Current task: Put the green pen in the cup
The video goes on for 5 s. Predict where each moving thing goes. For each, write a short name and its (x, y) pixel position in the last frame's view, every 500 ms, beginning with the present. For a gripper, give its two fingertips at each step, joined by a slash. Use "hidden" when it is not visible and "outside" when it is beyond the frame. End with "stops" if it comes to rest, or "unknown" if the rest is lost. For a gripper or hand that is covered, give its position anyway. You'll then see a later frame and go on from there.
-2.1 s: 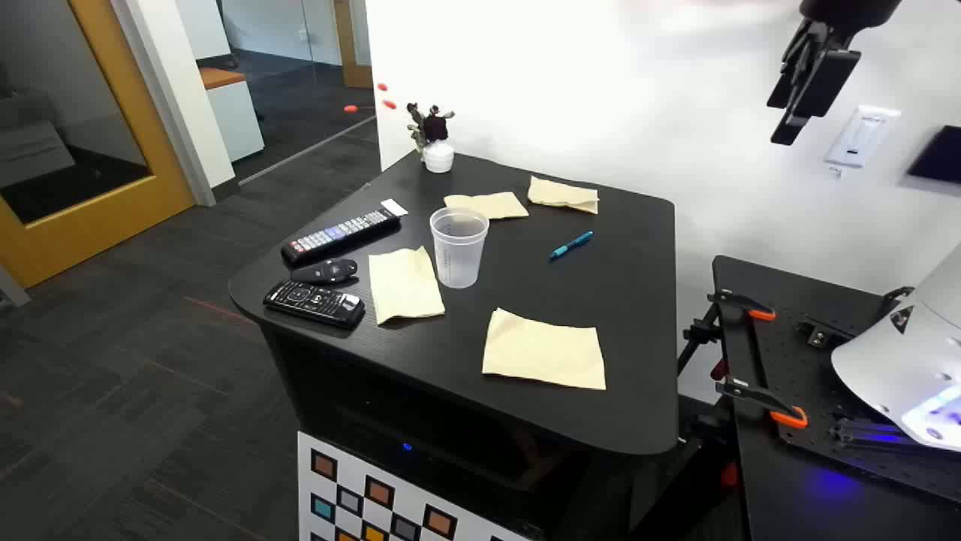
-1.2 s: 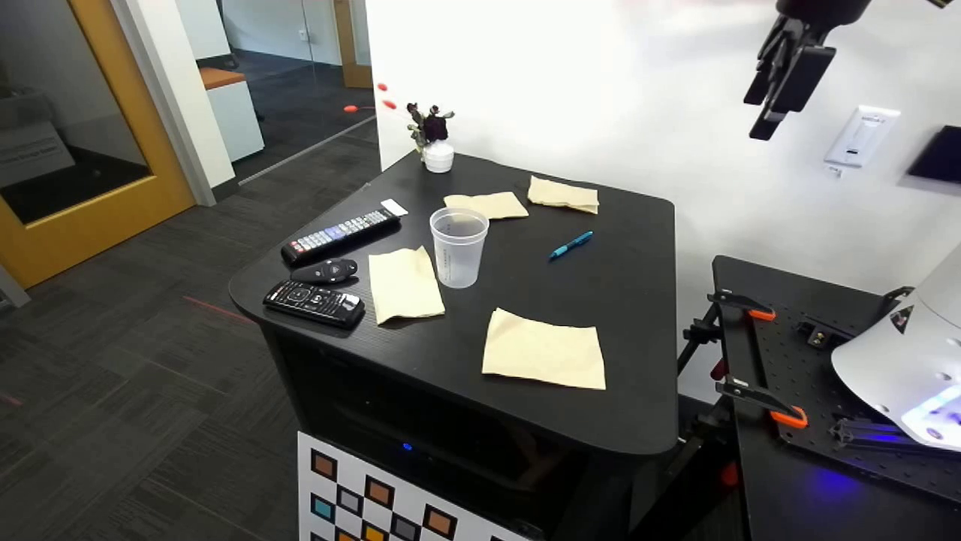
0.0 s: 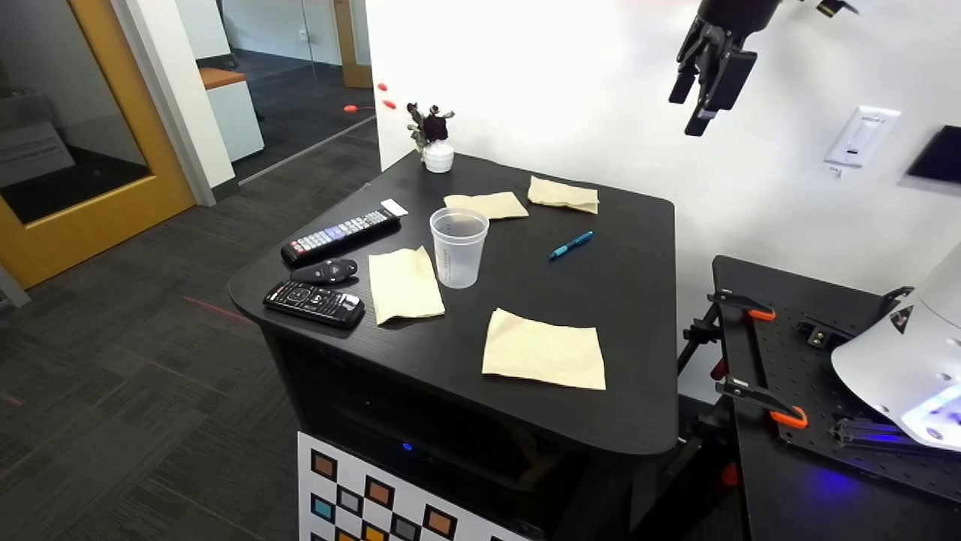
gripper: (673, 103)/(690, 133) (633, 129)/(657, 158) (600, 151)/(632, 176) (590, 163)/(623, 187) (579, 181)/(615, 204) (565, 210)/(600, 232) (558, 221)/(591, 245) (554, 227)/(585, 251) (551, 235)/(577, 255) (553, 243)/(562, 251) (549, 242)/(553, 245)

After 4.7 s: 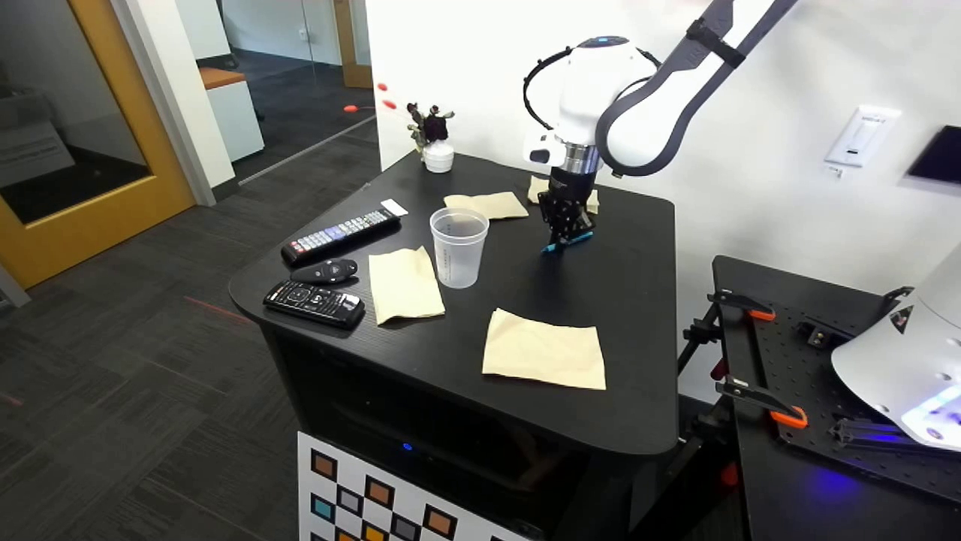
teal pen: (568, 242) (557, 224) (548, 181) (540, 149) (533, 136) (523, 132) (502, 122) (476, 104) (468, 134) (461, 143) (459, 164)
gripper: (555, 245)/(558, 248) (542, 227)/(546, 230) (534, 178)/(536, 181) (528, 138)/(530, 142) (519, 126)/(522, 130) (513, 126)/(516, 129) (489, 109)/(492, 112) (469, 89)/(472, 93) (463, 122)/(466, 127) (456, 130)/(458, 135) (455, 154)/(457, 158)

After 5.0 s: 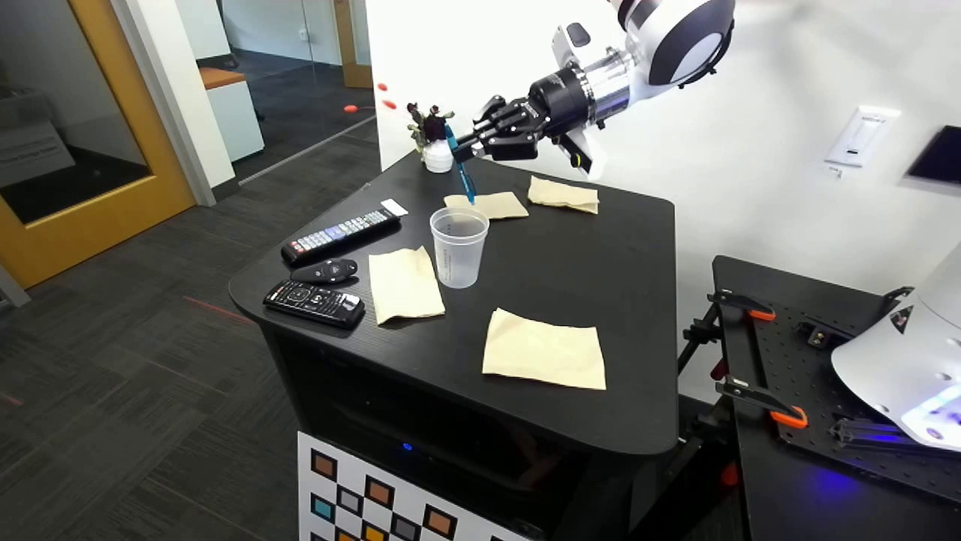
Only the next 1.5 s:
teal pen: (459, 164) (458, 195) (457, 227) (456, 248)
gripper: (455, 154)/(457, 158) (458, 187)/(460, 192) (462, 210)/(466, 217) (461, 201)/(474, 226)

